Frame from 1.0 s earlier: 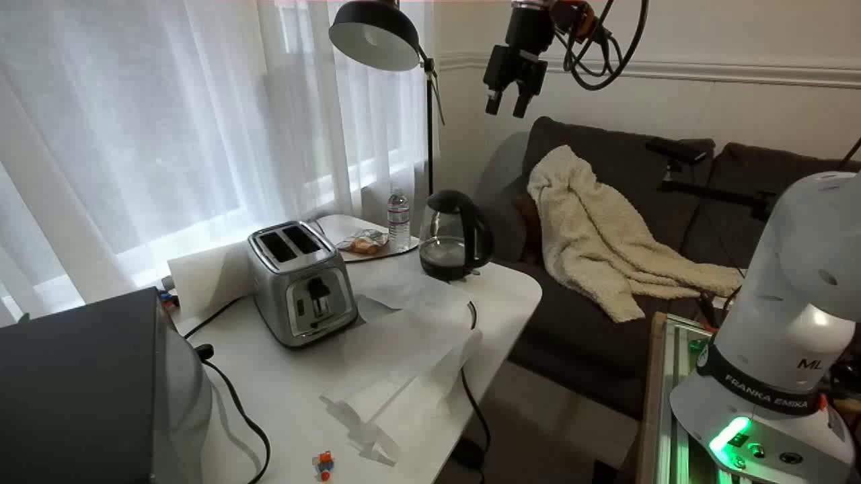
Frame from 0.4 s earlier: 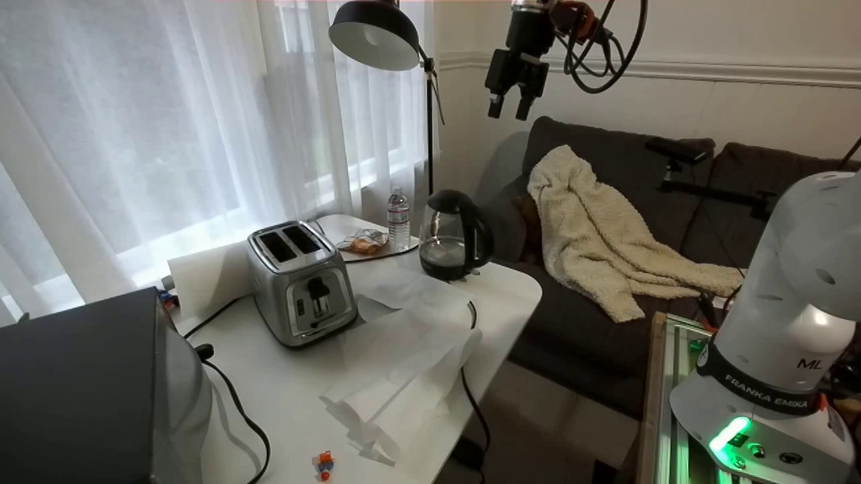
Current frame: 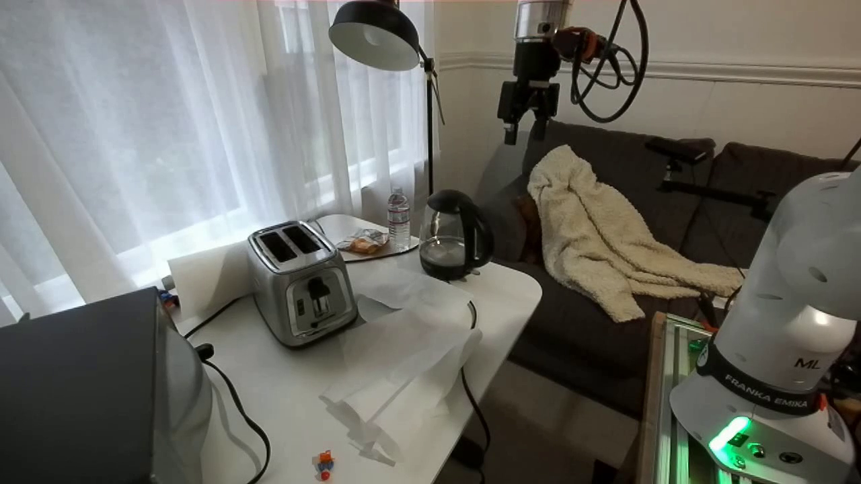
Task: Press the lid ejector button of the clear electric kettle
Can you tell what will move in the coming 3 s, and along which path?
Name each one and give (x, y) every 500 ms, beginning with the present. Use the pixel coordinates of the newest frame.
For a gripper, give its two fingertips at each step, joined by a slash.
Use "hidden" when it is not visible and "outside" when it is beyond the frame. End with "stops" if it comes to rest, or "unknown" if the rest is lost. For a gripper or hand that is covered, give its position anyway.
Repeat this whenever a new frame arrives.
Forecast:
gripper: (538, 140)/(512, 144) (532, 177)/(514, 182) (507, 204)/(503, 205) (494, 209)/(492, 210) (492, 211)/(491, 212) (484, 216)/(483, 216) (483, 216)/(482, 216)

